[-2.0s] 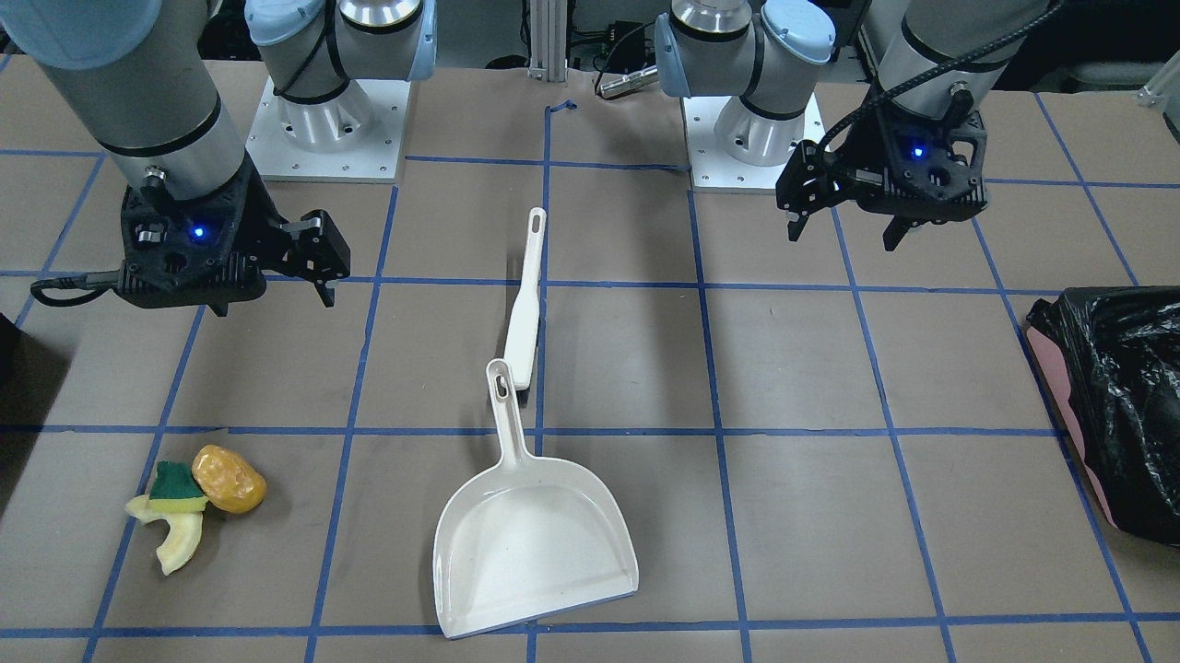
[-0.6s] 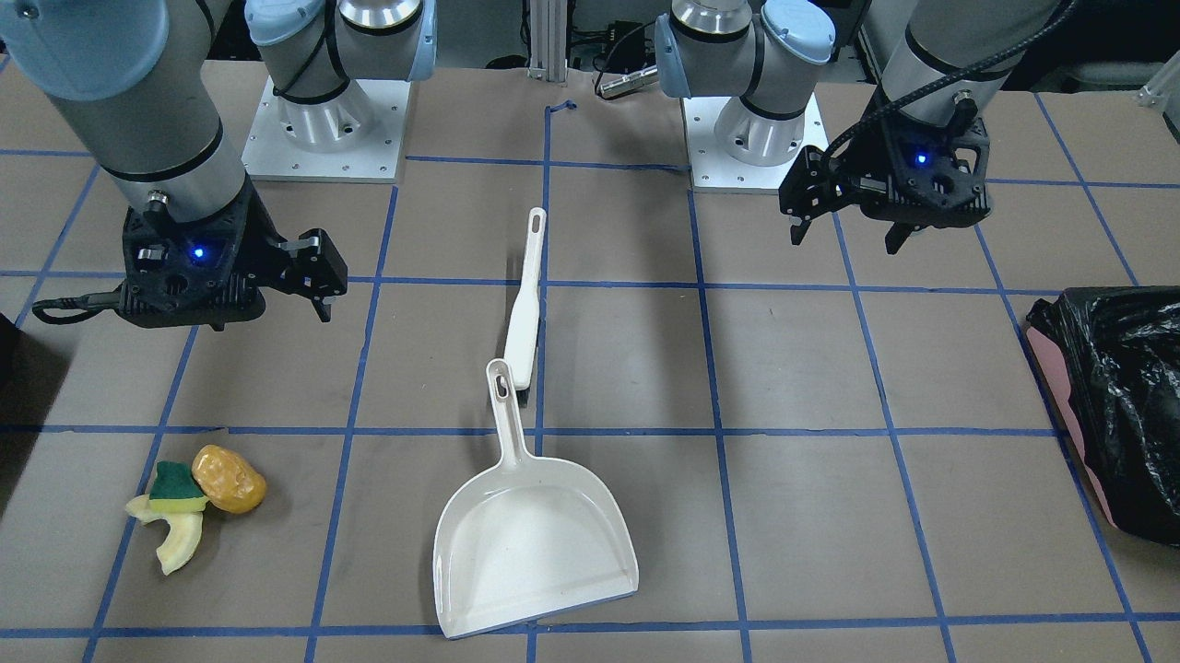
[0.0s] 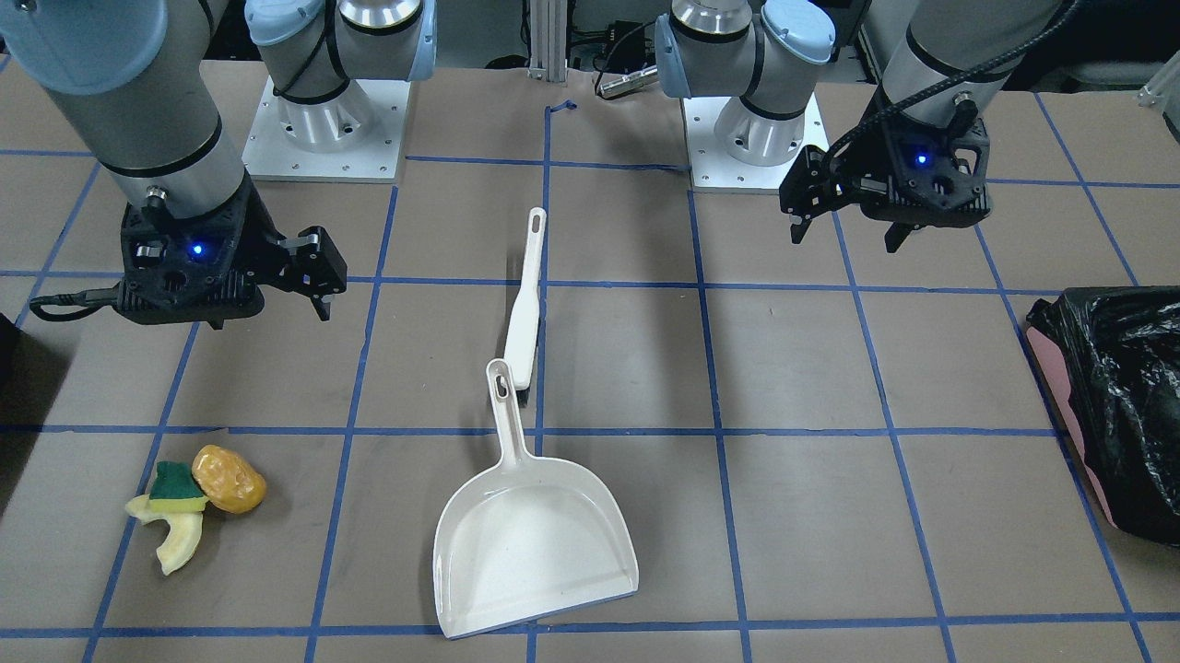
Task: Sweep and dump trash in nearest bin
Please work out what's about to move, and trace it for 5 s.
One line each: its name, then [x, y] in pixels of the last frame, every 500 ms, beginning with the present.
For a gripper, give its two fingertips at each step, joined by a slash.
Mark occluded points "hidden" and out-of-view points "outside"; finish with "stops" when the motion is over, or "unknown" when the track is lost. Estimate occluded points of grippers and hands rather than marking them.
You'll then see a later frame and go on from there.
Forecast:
robot's left gripper: [885, 246]/[798, 239] [888, 241]/[802, 236] [836, 242]/[757, 237] [746, 224]/[669, 220] [661, 236]/[590, 225] [609, 237]/[547, 222] [579, 237]/[521, 222] [573, 253]/[518, 238] [564, 256]/[526, 246] [552, 257]/[534, 253] [556, 260]/[539, 257]
robot's right gripper: [324, 315]/[226, 323] [329, 314]/[231, 322] [361, 338]/[267, 350] [414, 404]/[325, 421] [491, 435]/[411, 454] [511, 419]/[437, 438] [538, 404]/[469, 424] [539, 398]/[474, 418] [529, 402]/[486, 414] [521, 403]/[493, 411] [517, 406]/[492, 413]

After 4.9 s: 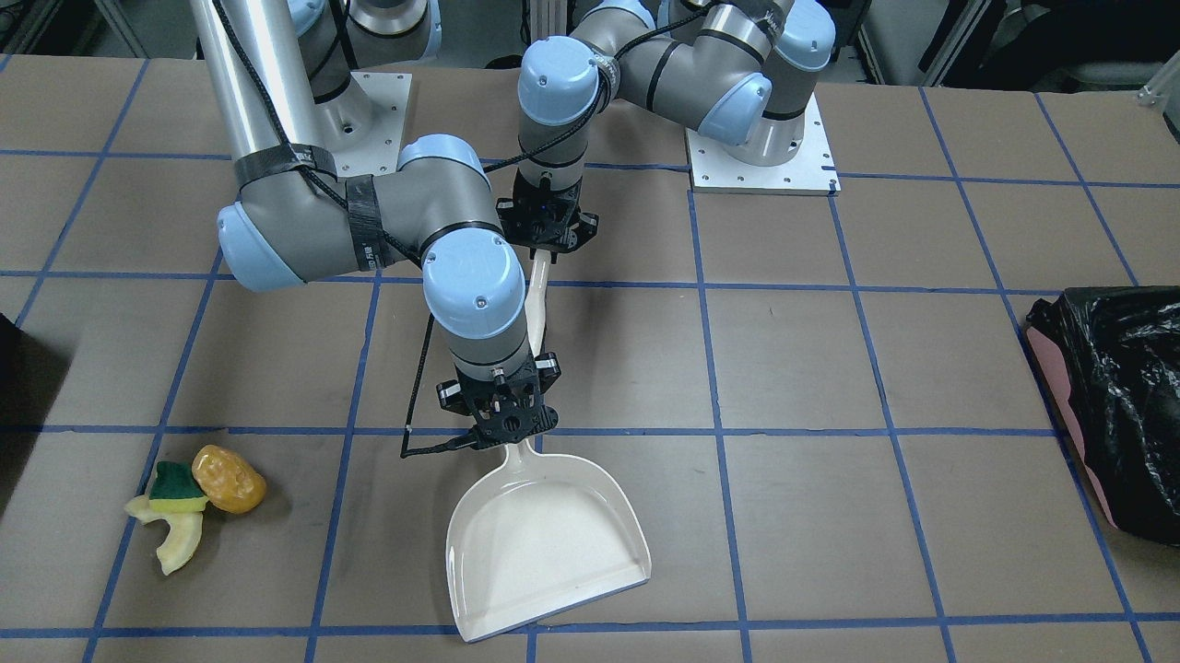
white dustpan: [542, 525] [480, 539] [360, 547] [203, 550] [136, 523] [76, 493] [39, 469] [35, 455] [35, 453] [40, 464] [51, 473]
white hand brush: [537, 309] [546, 320] [556, 346] [567, 382] [540, 427] [510, 473] [470, 499] [417, 499] [373, 499] [339, 498] [318, 491]
robot's left gripper: [553, 260]/[536, 257] [565, 255]/[547, 254] [568, 262]/[550, 262] [574, 297]/[554, 297] [567, 347]/[546, 347] [527, 392]/[505, 393] [468, 394]/[446, 396] [417, 394]/[395, 396] [375, 400]/[352, 402] [342, 405]/[319, 407] [317, 399]/[294, 403]
robot's right gripper: [519, 404]/[494, 411] [487, 416]/[461, 422] [360, 418]/[330, 423] [196, 417]/[161, 427] [50, 399]/[13, 415] outside outside outside outside outside outside

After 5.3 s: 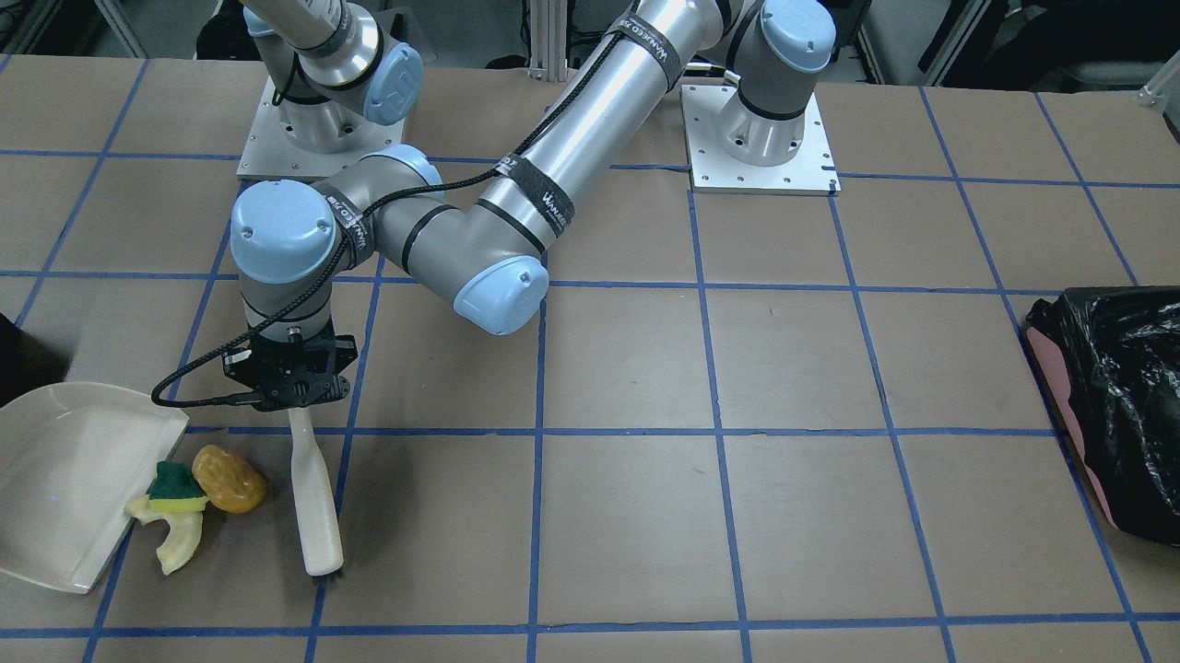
white dustpan: [61, 477] [76, 474] [87, 471] [90, 471] [98, 468] [104, 467] [106, 468] [105, 474] [99, 487] [94, 499] [95, 502]
white hand brush: [312, 484] [279, 484] [242, 488] [196, 487] [144, 450] [161, 459] [185, 489] [216, 547] [234, 563] [250, 577] [217, 546]
orange-brown potato: [229, 479] [224, 479] [214, 478] [180, 470] [106, 440] [132, 440] [151, 442] [158, 448] [150, 460] [142, 472] [144, 473]
green and yellow sponge: [177, 486] [176, 486] [167, 486] [132, 488] [75, 495] [83, 491] [90, 490] [92, 494] [83, 507] [74, 520] [76, 521]
pale yellow curved fruit piece: [171, 530] [182, 536] [182, 543] [167, 552] [177, 549] [182, 549] [184, 549] [184, 551] [186, 552] [188, 552] hidden
robot's left gripper: [307, 393]/[284, 397] [285, 388]/[262, 391] [247, 397]/[224, 399] [209, 399]/[185, 399] [156, 352]/[130, 351] [156, 335]/[130, 333] [231, 399]/[206, 397] [285, 457]/[263, 451] [314, 487]/[294, 480] [318, 490]/[298, 483] [293, 463]/[272, 456]

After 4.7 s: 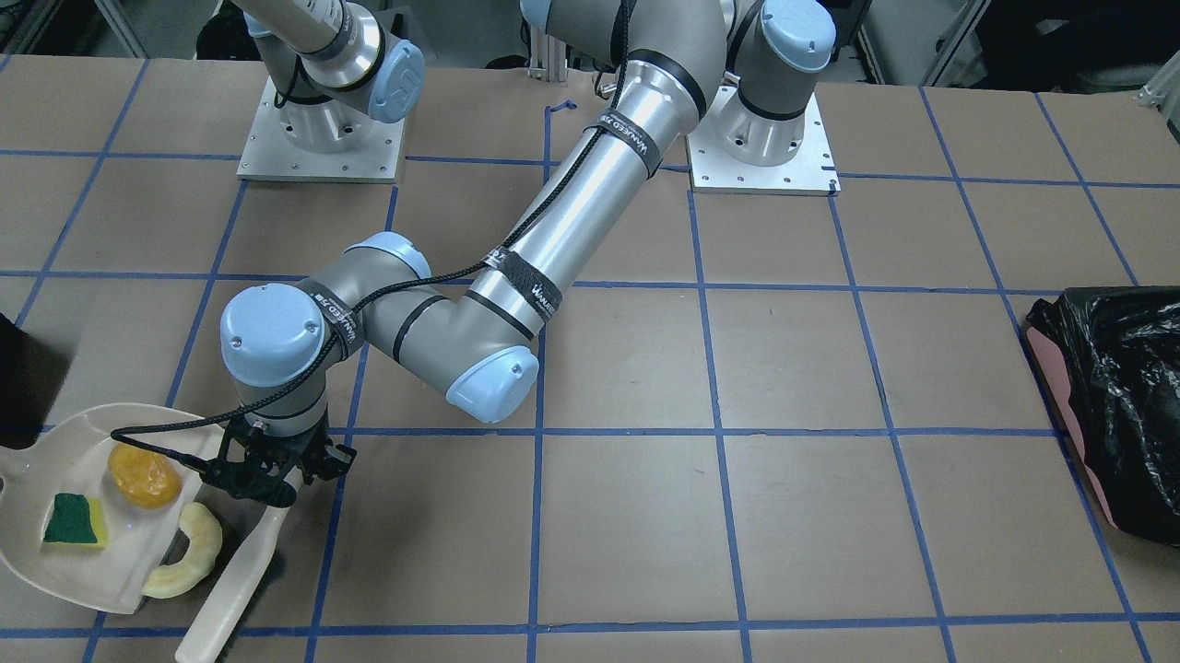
white dustpan: [94, 501] [96, 503] [98, 503] [100, 503] [89, 502] [70, 502] [51, 501] hidden hidden hidden hidden
white hand brush: [242, 567] [194, 526] [158, 496] [127, 465] [205, 458] [342, 464] [480, 469] [512, 421] [527, 365] [537, 327] [538, 326]
orange-brown potato: [144, 473] [144, 473] [127, 461] [118, 462] [101, 460] [80, 457] [58, 454] hidden hidden hidden hidden
green and yellow sponge: [76, 521] [77, 521] [74, 523] [68, 527] [52, 523] [29, 514] [7, 506] hidden hidden hidden hidden
pale yellow curved fruit piece: [188, 552] hidden [146, 537] [125, 547] [98, 552] [67, 553] [36, 554] hidden hidden hidden hidden
robot's left gripper: [310, 481]/[290, 475] [266, 444]/[245, 436] [227, 410]/[206, 402] [187, 377]/[165, 369] [231, 376]/[208, 370] [392, 410]/[367, 407] [514, 373]/[492, 372] [544, 314]/[524, 314] [548, 273]/[528, 272] [556, 251]/[538, 249] [556, 253]/[538, 251]

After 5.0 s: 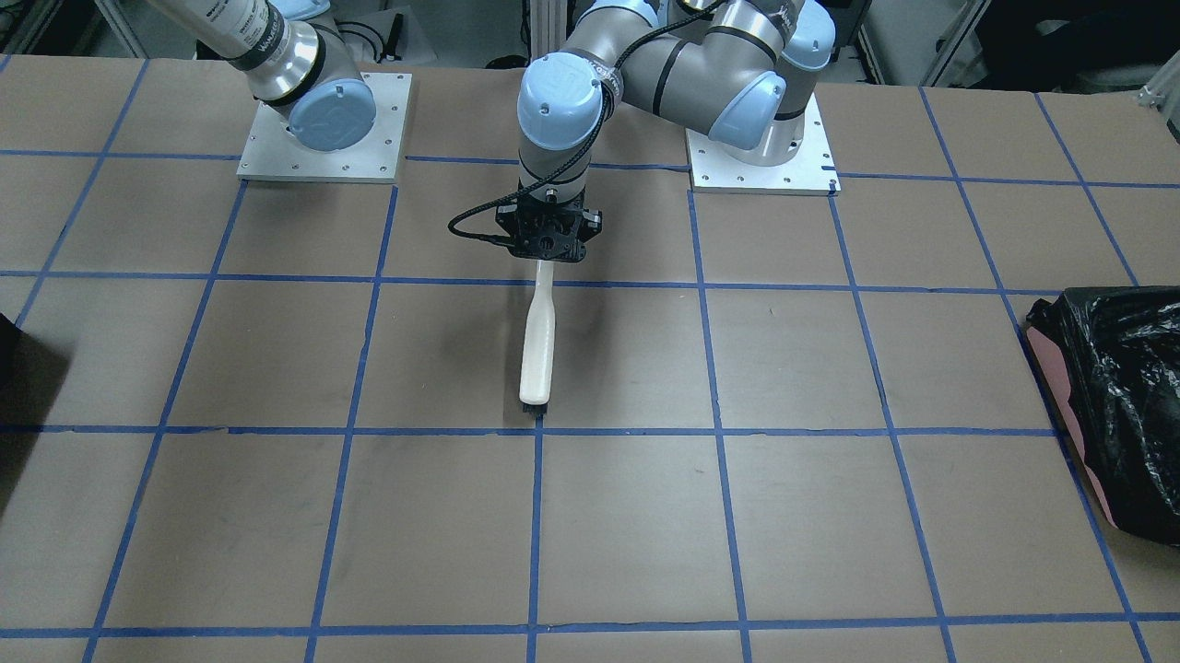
white dustpan: hidden hidden hidden hidden hidden hidden hidden hidden hidden [83, 540] [171, 555]
robot's left gripper: [556, 252]/[538, 251] [558, 254]/[540, 252] [557, 257]/[539, 255] [556, 255]/[539, 253] [563, 257]/[536, 254] [567, 258]/[534, 255] [584, 270]/[519, 264] [668, 304]/[591, 309] [833, 335]/[750, 340] [891, 310]/[804, 313] [862, 284]/[777, 280]
robot's right gripper: outside outside outside outside outside outside outside outside outside outside [38, 454]/outside

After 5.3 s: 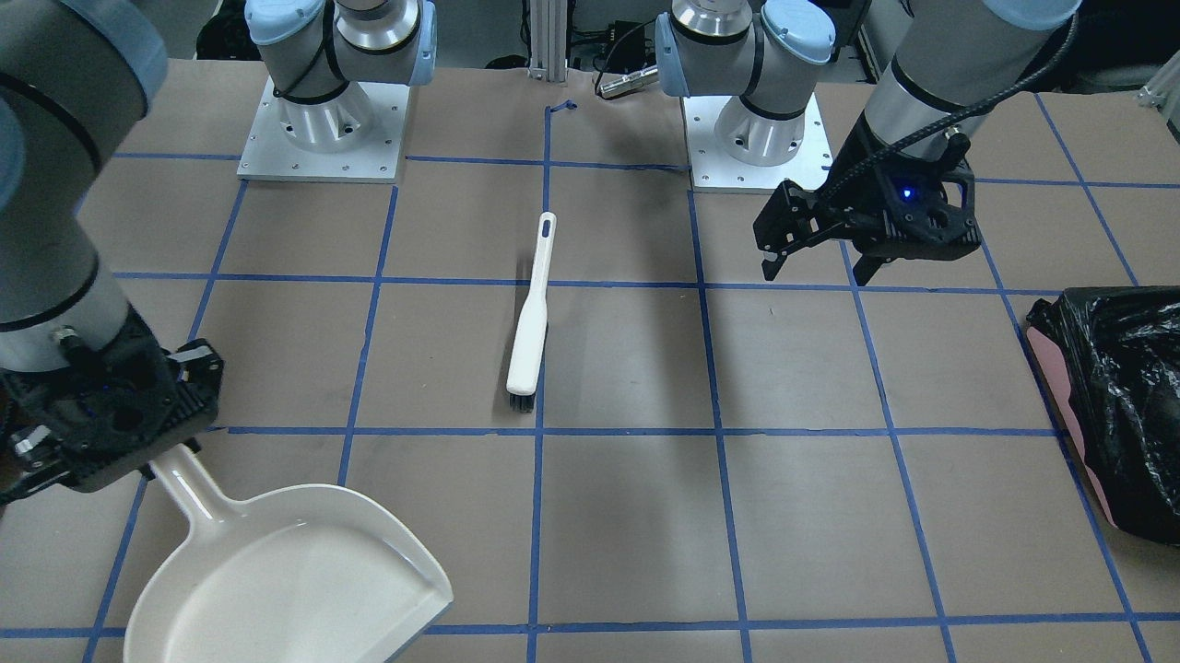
white dustpan: [277, 573] [389, 569] [464, 554] [498, 542] [513, 539] [529, 536] stops
robot's left gripper: [855, 280]/[771, 276] [858, 278]/[775, 275] [858, 278]/[775, 275] [857, 277]/[774, 273] [868, 263]/[783, 262] stops
robot's right gripper: [185, 449]/[146, 472] [376, 428]/[342, 438] [483, 416]/[452, 417] [524, 411]/[495, 411] [536, 413]/[508, 414] stops

